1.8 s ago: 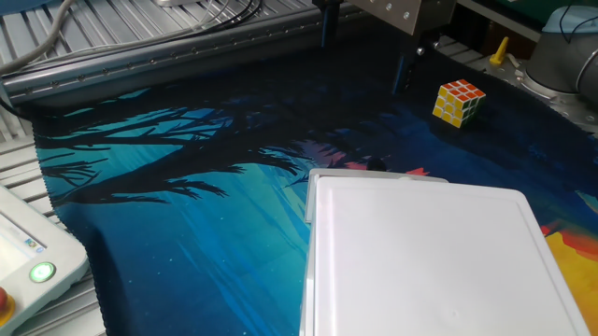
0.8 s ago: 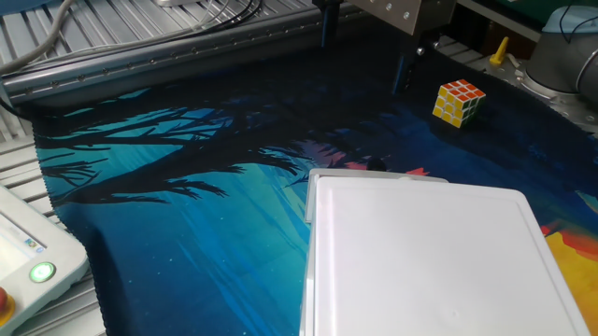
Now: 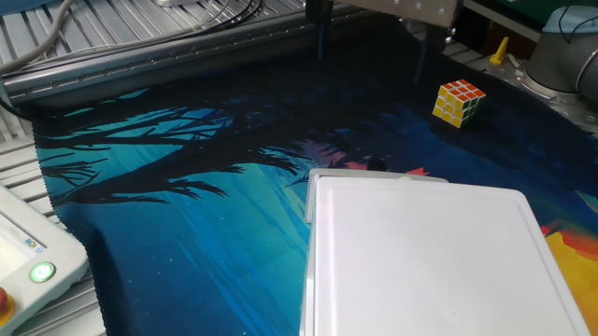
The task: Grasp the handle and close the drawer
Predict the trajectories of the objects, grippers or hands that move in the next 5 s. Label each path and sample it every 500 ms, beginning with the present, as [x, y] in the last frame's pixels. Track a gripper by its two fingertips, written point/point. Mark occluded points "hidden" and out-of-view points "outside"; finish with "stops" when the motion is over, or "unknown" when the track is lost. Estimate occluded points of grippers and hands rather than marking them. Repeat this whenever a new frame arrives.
robot gripper: [321, 60]/[418, 84] [328, 66]/[415, 78] [343, 72]/[404, 78] [360, 78]/[391, 81] [364, 85]/[377, 86] [353, 90]/[373, 92] [342, 82]/[391, 84] [337, 72]/[399, 71] [335, 65]/[396, 60] [335, 69]/[395, 63] [337, 76]/[398, 69]

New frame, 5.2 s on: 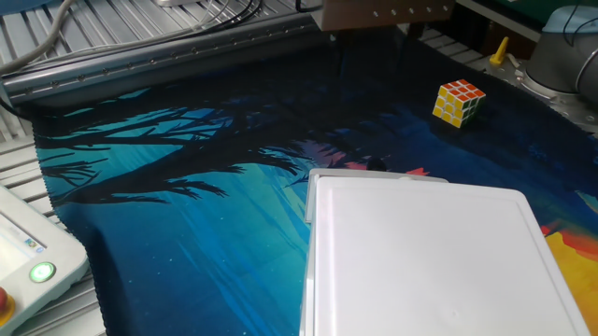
robot gripper: [338, 78]/[399, 72] [333, 74]/[393, 70] [343, 72]/[405, 72] [348, 72]/[411, 73] [346, 74]/[408, 75] [340, 76]/[403, 79] [332, 93]/[395, 95] [326, 121]/[390, 125] [338, 141]/[403, 144] [351, 155]/[414, 159] [352, 161]/[414, 166]

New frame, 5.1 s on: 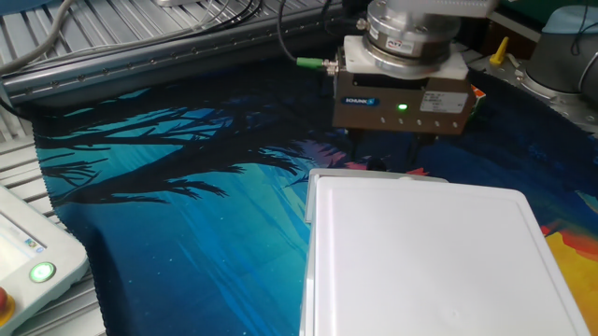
grey drawer with black knob: [385, 229] [385, 229] [385, 229] [385, 229] [388, 229] [388, 229] [389, 229] [388, 231] [388, 237] [389, 244] [391, 250]
robot gripper: [352, 162]/[414, 167] [353, 167]/[413, 172] [357, 172]/[418, 177] [361, 176]/[422, 182] [374, 177]/[396, 180] [374, 176]/[394, 179] [374, 175]/[392, 178] [373, 177]/[392, 180] [375, 182]/[393, 184] [378, 187]/[397, 190] [382, 193]/[400, 196]

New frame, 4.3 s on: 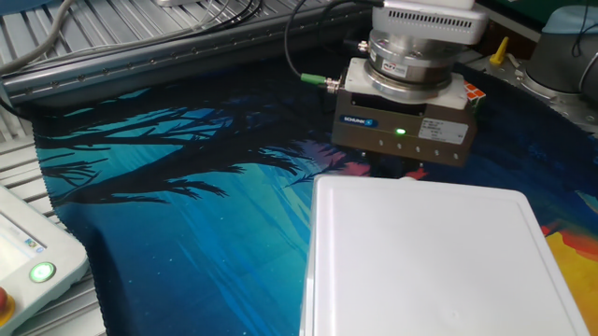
grey drawer with black knob: [389, 241] [390, 248] [392, 254] [393, 259] [393, 260] [387, 263] [384, 266] [384, 268] [384, 269] [384, 270] [384, 274]
robot gripper: [377, 185]/[395, 188] [380, 191]/[399, 193] [384, 196]/[402, 199] [386, 200]/[405, 203] [385, 200]/[404, 203] [379, 202]/[398, 205] [376, 204]/[395, 207] [376, 207]/[395, 210] [377, 208]/[395, 211] stops

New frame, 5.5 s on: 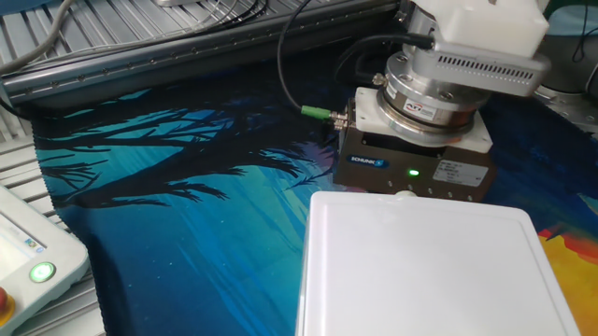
grey drawer with black knob: [385, 278] [386, 282] [387, 286] [388, 292] [389, 297] [387, 298] [385, 300] [382, 296] [373, 286] [373, 286] [380, 295]
white plastic drawer cabinet: [431, 269] [431, 270] [432, 270] [433, 271] [433, 271] [433, 272] [432, 272] [428, 270] [420, 265] [419, 265] [427, 268]
robot gripper: [378, 216]/[397, 218] [380, 220]/[399, 223] [382, 224]/[401, 227] [385, 231]/[404, 233] [388, 236]/[406, 238] [383, 237]/[402, 240] [379, 238]/[398, 241] [374, 233]/[393, 236] [364, 221]/[383, 223] [365, 222]/[384, 224] [376, 231]/[395, 232]

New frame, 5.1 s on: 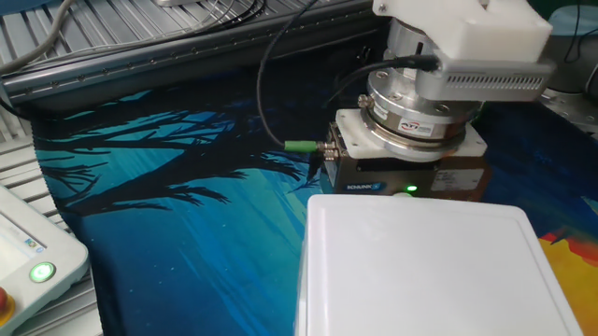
grey drawer with black knob: [381, 298] [385, 301] [384, 297] [385, 299] [386, 301] [390, 313] [392, 316] stops
white plastic drawer cabinet: [429, 269] [433, 271] [433, 269] [433, 270] [434, 272] [437, 276] [439, 277] stops
robot gripper: [378, 233]/[397, 234] [382, 236]/[401, 237] [378, 231]/[397, 232] [380, 234]/[398, 234] [381, 236]/[400, 237] [388, 248]/[407, 249] [392, 251]/[410, 252] stops

